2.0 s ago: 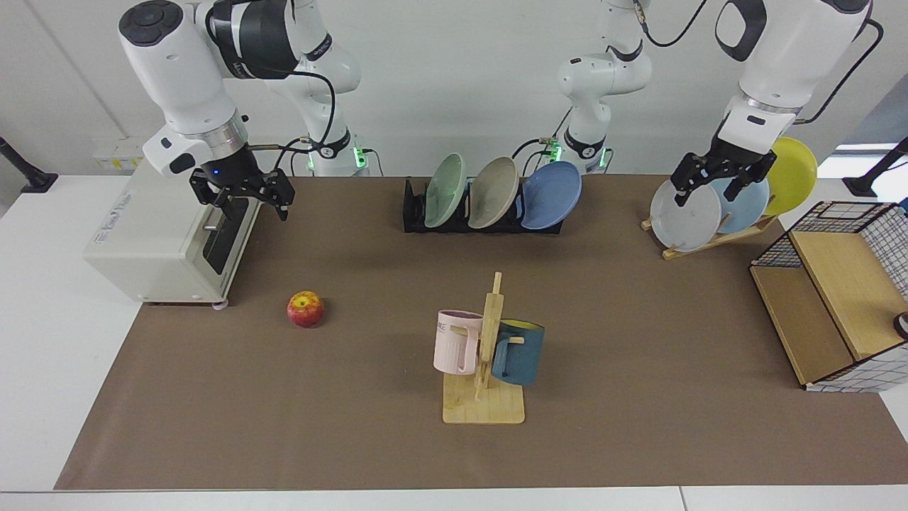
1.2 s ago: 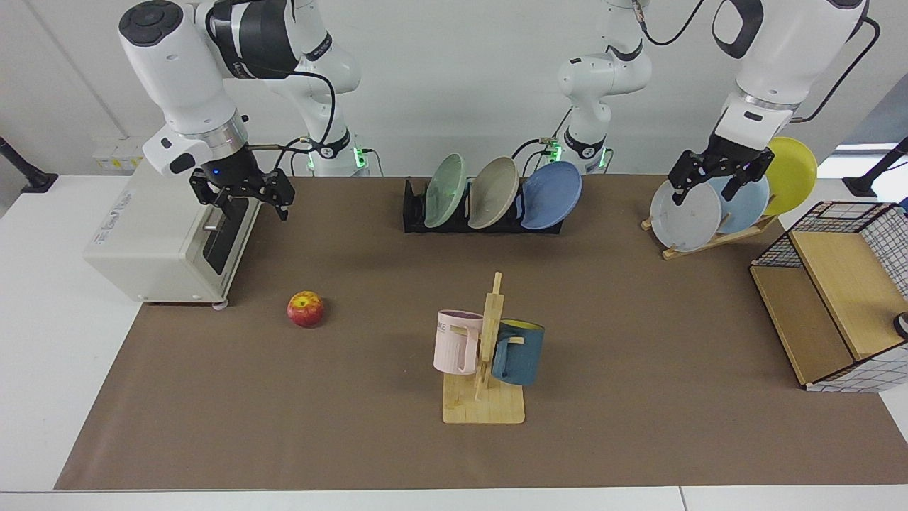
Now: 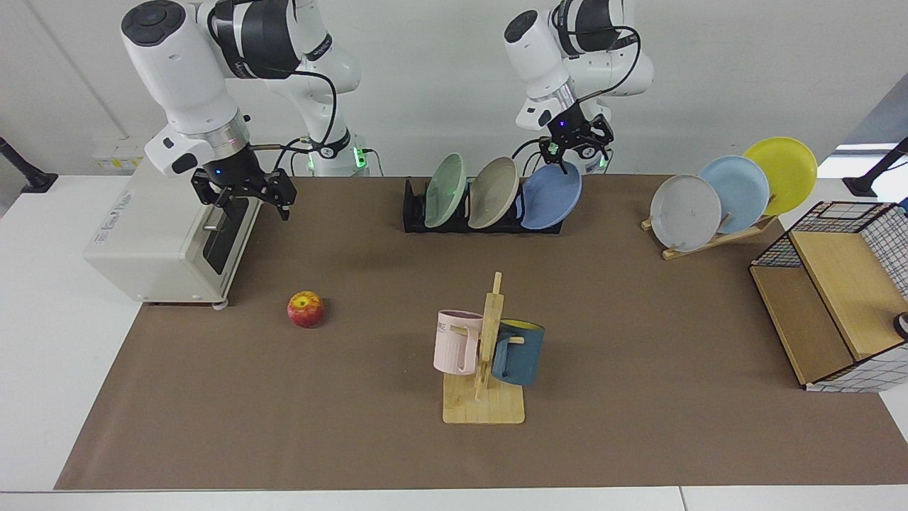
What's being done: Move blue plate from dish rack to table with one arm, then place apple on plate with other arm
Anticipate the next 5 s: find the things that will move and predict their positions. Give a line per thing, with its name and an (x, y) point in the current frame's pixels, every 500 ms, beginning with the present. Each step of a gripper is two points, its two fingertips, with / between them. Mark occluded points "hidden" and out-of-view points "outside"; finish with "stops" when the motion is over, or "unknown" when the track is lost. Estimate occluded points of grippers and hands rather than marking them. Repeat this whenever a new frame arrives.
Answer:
blue plate: (549, 196) (549, 196) (549, 196) (549, 196) (549, 196) (549, 197) (554, 200) (562, 190) (580, 185) (579, 240) (524, 257)
red apple: (305, 308) (305, 308) (305, 308) (305, 308) (305, 308) (305, 308) (302, 309) (297, 305) (271, 258) (275, 250) (277, 248)
robot's left gripper: (568, 172)/(606, 160) (565, 185)/(600, 169) (562, 192)/(596, 178) (567, 193)/(593, 184) (575, 194)/(591, 188) (580, 193)/(584, 191) (583, 191)/(588, 189) (586, 168)/(588, 166) (607, 158)/(610, 156) (618, 228)/(621, 228) (561, 254)/(564, 254)
robot's right gripper: (236, 218)/(285, 218) (228, 222)/(278, 223) (227, 248)/(278, 249) (260, 292)/(307, 295) (281, 312)/(322, 315) (287, 313)/(325, 316) (293, 313)/(321, 318) (288, 311)/(318, 315) (261, 262)/(295, 267) (265, 255)/(298, 259) (268, 253)/(300, 257)

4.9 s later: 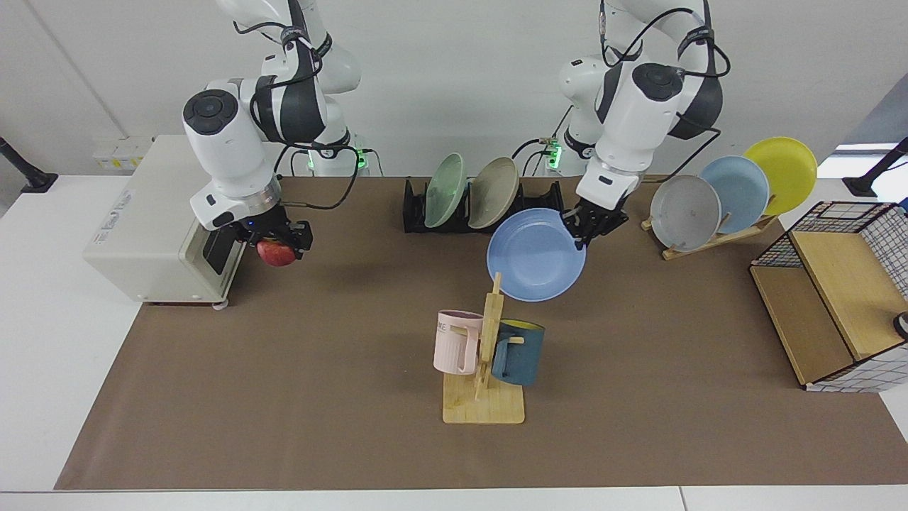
blue plate: (536, 254) (487, 267) (478, 270) (472, 269) stops
red apple: (277, 248) (278, 246) (279, 246) (281, 247) (294, 246) (307, 246) (365, 241) (441, 248) (477, 273) (473, 280) (471, 282)
robot's left gripper: (582, 248)/(585, 247) (525, 266)/(527, 267) (515, 270)/(517, 270) (506, 271)/(508, 271) (503, 270)/(515, 271) (541, 264)/(580, 264) (632, 218)/(678, 217) (686, 195)/(734, 196) (675, 198)/(723, 200) (667, 187)/(717, 191) (651, 184)/(701, 189)
robot's right gripper: (267, 254)/(300, 258) (269, 251)/(301, 255) (269, 251)/(301, 255) (269, 251)/(301, 255) (292, 251)/(324, 254) (294, 251)/(326, 254) (351, 246)/(383, 251) (430, 251)/(460, 257) (464, 276)/(491, 283) (452, 276)/(488, 285) (328, 275)/(373, 280)

